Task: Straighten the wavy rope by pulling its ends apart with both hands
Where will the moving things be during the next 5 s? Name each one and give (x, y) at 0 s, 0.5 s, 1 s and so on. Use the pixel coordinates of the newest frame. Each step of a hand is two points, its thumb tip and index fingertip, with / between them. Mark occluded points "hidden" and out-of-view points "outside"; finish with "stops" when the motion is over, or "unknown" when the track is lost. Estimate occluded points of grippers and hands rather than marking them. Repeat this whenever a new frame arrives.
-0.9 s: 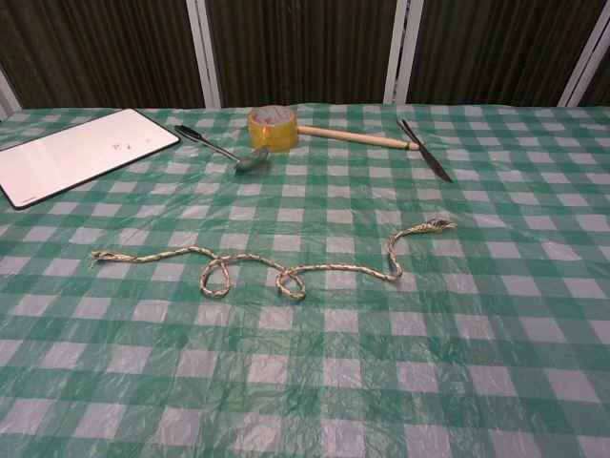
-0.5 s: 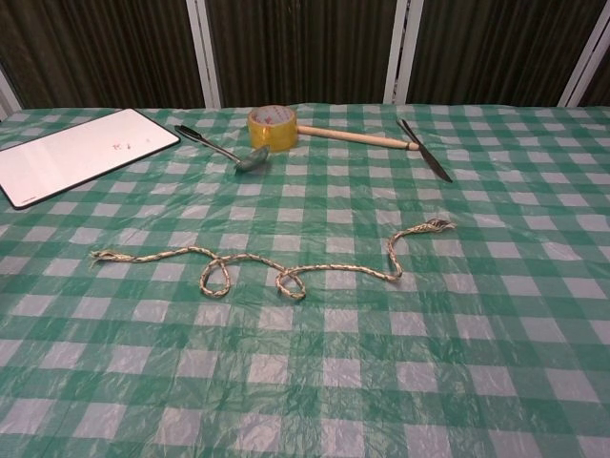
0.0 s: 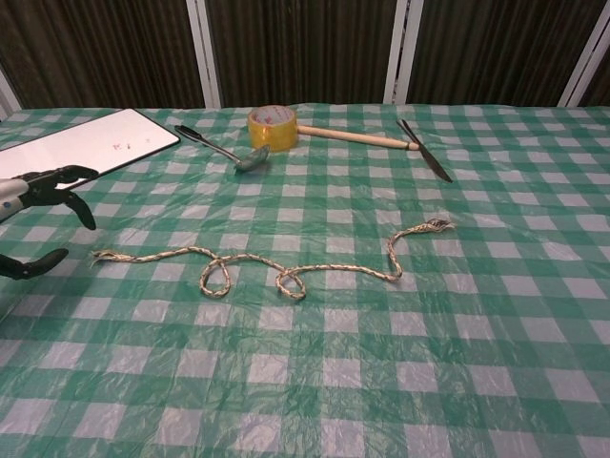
beige braided rope: (274, 263) (274, 263) (274, 263) (274, 263) (272, 263) (269, 263) (266, 262) (265, 262) (264, 260) (277, 227) (321, 192)
left robot hand: (67, 251)/(93, 228) (100, 256)/(115, 243) (119, 263)/(129, 251) (118, 263)/(119, 254) (111, 255)/(111, 249) (102, 248)/(102, 242) (94, 244)/(93, 239) (95, 245)/(94, 239) (89, 241)/(88, 235) (39, 210)/(36, 205) (21, 209)/(18, 203)
right robot hand: outside outside outside outside (608, 208)/(568, 177) (497, 222)/(472, 194) (438, 233)/(423, 211) (430, 232)/(424, 221) (437, 226)/(439, 219) (521, 181)/(530, 173) outside

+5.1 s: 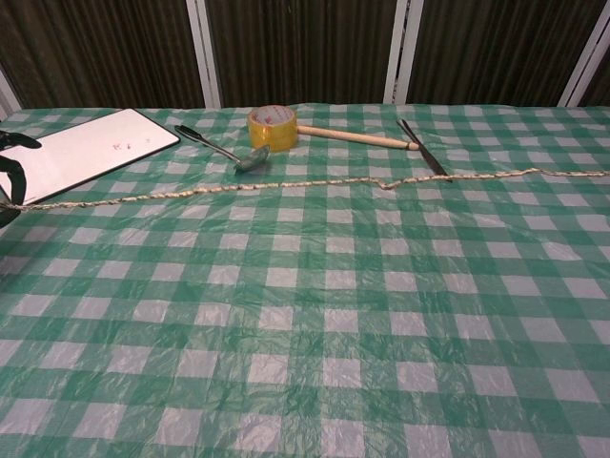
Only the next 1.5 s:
beige braided rope: (332, 185) (344, 234) (360, 247) (372, 246)
left robot hand: (19, 210)/(16, 204) (40, 229)/(39, 224) (47, 239)/(58, 214) (46, 240)/(72, 186)

